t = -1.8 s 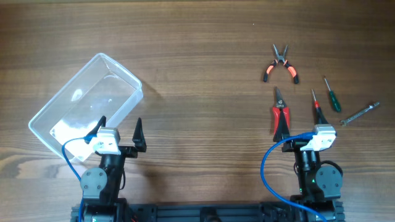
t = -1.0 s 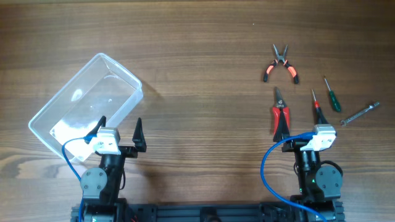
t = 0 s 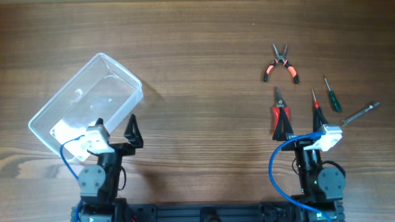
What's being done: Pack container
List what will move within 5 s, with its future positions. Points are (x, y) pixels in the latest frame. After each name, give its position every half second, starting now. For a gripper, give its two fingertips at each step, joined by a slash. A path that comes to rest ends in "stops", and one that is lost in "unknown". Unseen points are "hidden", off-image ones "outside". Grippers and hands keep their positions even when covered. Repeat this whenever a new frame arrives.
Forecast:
clear plastic container: (86, 107) (86, 107) (86, 107) (86, 107) (86, 107) (82, 96) (140, 68) (192, 79) (199, 83) stops
robot's left gripper: (102, 119)/(132, 116) (65, 115)/(96, 94) (39, 137)/(60, 108) (40, 146)/(60, 120) (49, 149)/(60, 130) (59, 137)/(59, 137) (87, 102)/(87, 101) (155, 84)/(155, 84) (136, 86)/(164, 84) (79, 68)/(111, 56) (74, 72)/(106, 59)
robot's right gripper: (282, 111)/(313, 110) (267, 80)/(298, 80) (259, 94)/(288, 95) (263, 97)/(293, 98) (263, 98)/(293, 99) (263, 98)/(293, 99) (278, 83)/(311, 87) (313, 78)/(346, 93) (312, 81)/(346, 96) (307, 70)/(344, 73) (286, 74)/(313, 69)

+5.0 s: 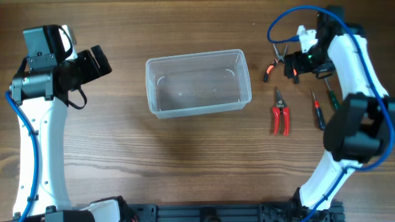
orange and black pliers: (281, 64) (281, 64) (281, 64) (281, 64) (282, 63) (270, 38) (231, 50) (190, 88) (189, 91) (189, 94) (188, 96)
robot's left gripper: (74, 72)/(106, 59) (75, 75)/(107, 61) (77, 82)/(108, 68) (78, 83)/(110, 69) (78, 84)/(110, 71) stops
robot's right gripper: (286, 74)/(313, 69) (282, 80)/(307, 76) (279, 75)/(300, 67) (285, 72)/(294, 68) (291, 71)/(293, 70) (311, 37)/(314, 37) (223, 50)/(224, 47) (199, 84)/(199, 82) (199, 90)/(205, 75) (293, 64)/(330, 72) (267, 105)/(296, 111)

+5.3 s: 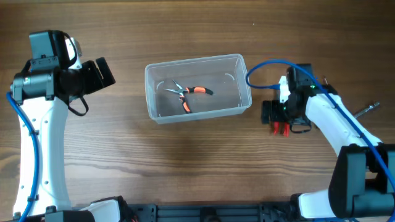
red-handled snips: (281, 112) (281, 112) (280, 112) (274, 106) (249, 80) (224, 67) (206, 98) (208, 101) stops
robot's right gripper: (263, 118)/(290, 119) (255, 121)/(281, 119) (259, 118)/(282, 120) (270, 116)/(275, 117) (272, 96)/(276, 96) (221, 74)/(222, 70) (213, 104)/(213, 102) (215, 103)/(216, 93) (289, 51)/(324, 48) (307, 107)/(338, 106) (299, 115)/(325, 112)

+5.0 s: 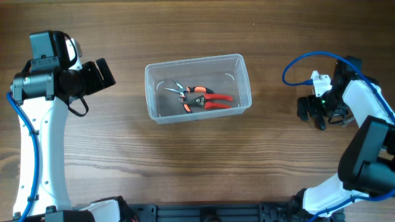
red and black screwdriver: (318, 111) (315, 110) (311, 108) (243, 78) (215, 85) (203, 107) stops
robot's right gripper: (299, 114)/(326, 111) (307, 117)/(319, 116) (309, 114)/(312, 114) (249, 59)/(252, 56) (203, 96)/(203, 93) (202, 91)/(204, 80) (347, 53)/(385, 48) (327, 90)/(352, 87) (330, 100)/(342, 97) (330, 102)/(340, 99) (334, 100)/(336, 100)

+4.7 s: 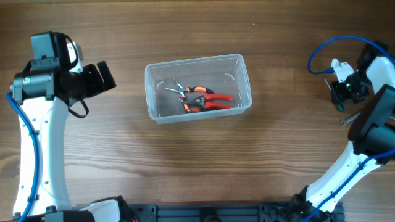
green screwdriver: (335, 96) (322, 91) hidden hidden hidden (212, 99) stops
silver wrench: (360, 114) (360, 114) (360, 114) (360, 114) (360, 114) (360, 114) (360, 114) (360, 114) (359, 113) (359, 111) (352, 104)
robot's right gripper: (333, 101)/(337, 100) (320, 94)/(322, 94) (260, 55)/(261, 52) (222, 70)/(223, 67) (213, 91)/(213, 88) (211, 95)/(216, 77) (368, 27)/(390, 58) (362, 89)/(373, 114) (354, 95)/(368, 117) (353, 98)/(365, 116) (357, 107)/(359, 111)

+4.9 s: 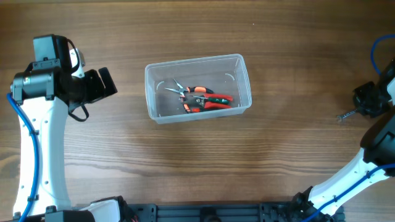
green screwdriver: (212, 99) (212, 99) (212, 99) hidden (216, 87) stops
silver wrench: (358, 110) (327, 78) (296, 47) hidden (201, 85) stops
robot's left gripper: (82, 99)/(113, 86) (73, 95)/(105, 81) (43, 98)/(75, 78) (44, 99)/(75, 79) (44, 99)/(75, 79) (54, 92)/(88, 77) (89, 21)/(127, 22) (62, 41)/(108, 42) (81, 102)/(120, 101) (89, 122)/(125, 122) (91, 129)/(127, 129)
robot's right gripper: (357, 106)/(359, 111) (356, 109)/(356, 110) (299, 42)/(300, 42) (201, 80)/(201, 78) (198, 89)/(198, 88) (206, 37)/(211, 30) outside (352, 26)/outside (296, 112)/(334, 108) (297, 114)/(335, 110) (298, 130)/(342, 123)

